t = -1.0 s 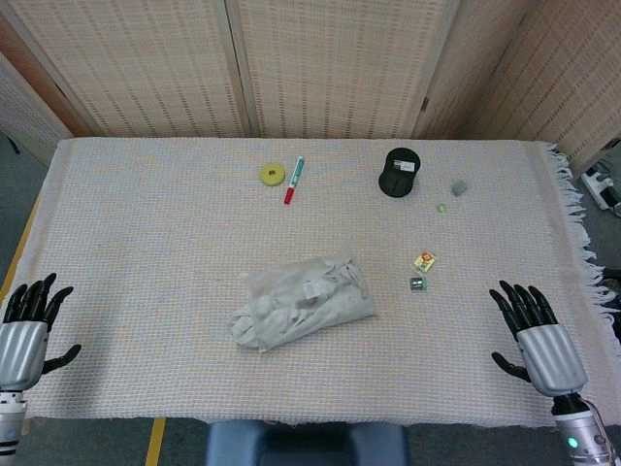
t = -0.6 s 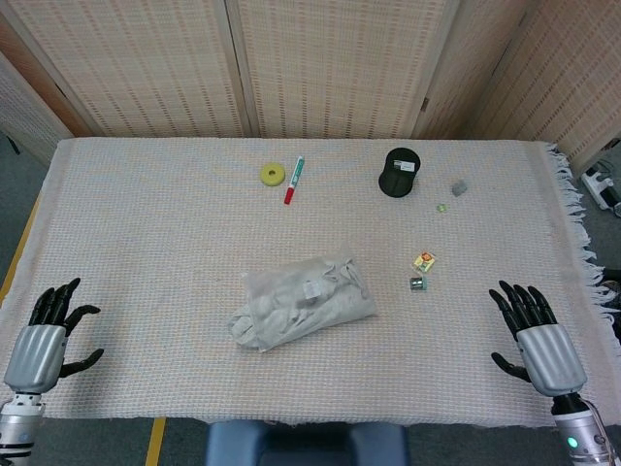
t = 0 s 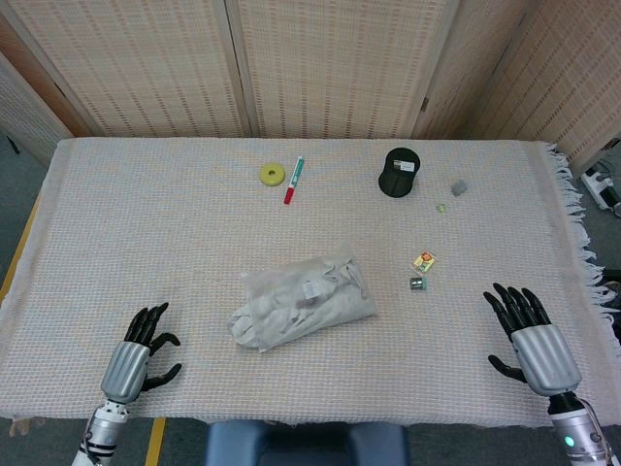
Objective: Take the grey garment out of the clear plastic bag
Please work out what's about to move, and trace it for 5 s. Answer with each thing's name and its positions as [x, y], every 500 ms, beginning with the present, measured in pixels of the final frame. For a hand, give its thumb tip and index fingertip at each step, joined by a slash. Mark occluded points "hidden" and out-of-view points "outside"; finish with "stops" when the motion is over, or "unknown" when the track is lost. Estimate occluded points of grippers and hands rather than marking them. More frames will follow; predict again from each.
left robot hand: [180, 365]/[180, 344] [223, 359]/[226, 330] [242, 354]/[244, 336] [248, 348]/[247, 335] [253, 347]/[252, 338] [254, 353]/[252, 345] [252, 352]/[251, 342] [247, 347]/[246, 337] [244, 343]/[244, 334] [242, 340]/[241, 330] [239, 337]/[238, 328]
right robot hand: [489, 357]/[484, 293] [488, 358]/[481, 294] [488, 360]/[481, 296] [490, 360]/[485, 296] [486, 359]/[480, 296] [453, 353]/[447, 307] [411, 338]/[413, 321] [390, 325]/[394, 314] [378, 323]/[382, 313] [365, 319]/[370, 310] [365, 317]/[369, 311]

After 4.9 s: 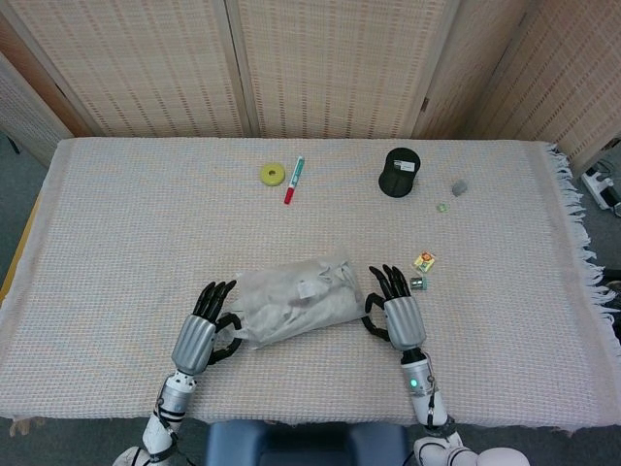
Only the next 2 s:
grey garment: [294, 303] [294, 305] [260, 309] [246, 315] [246, 315]
clear plastic bag: [301, 298] [307, 300] [361, 290] [394, 285] [399, 295]
left robot hand: [240, 338]/[239, 328] [236, 336]/[235, 326] [184, 319]/[183, 311] [175, 331]/[169, 282] [79, 345]/[66, 282]
right robot hand: [364, 317]/[368, 312] [371, 314]/[375, 308] [427, 291]/[432, 287] [461, 296]/[466, 292] [528, 330]/[542, 267]

